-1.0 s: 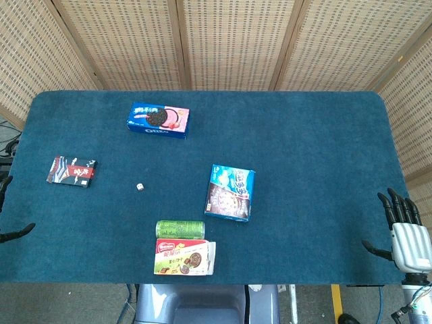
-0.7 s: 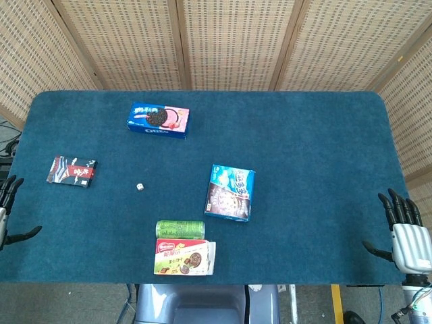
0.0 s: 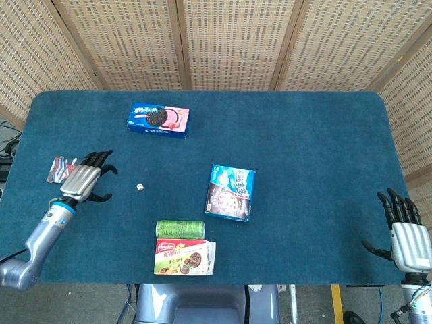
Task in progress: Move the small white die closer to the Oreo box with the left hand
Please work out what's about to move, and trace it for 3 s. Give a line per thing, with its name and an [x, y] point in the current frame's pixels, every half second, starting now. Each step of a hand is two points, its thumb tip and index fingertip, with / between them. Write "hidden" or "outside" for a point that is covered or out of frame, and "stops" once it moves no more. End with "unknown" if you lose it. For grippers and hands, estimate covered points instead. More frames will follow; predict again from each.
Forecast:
small white die: [140, 187] [140, 187] [140, 187] [140, 187] [140, 179] [133, 159] [151, 157]
left robot hand: [111, 195]/[117, 173] [134, 190]/[140, 173] [138, 190]/[142, 177] [139, 190]/[142, 181] [140, 183]/[142, 175] [131, 165]/[136, 150] [122, 168]/[124, 119]

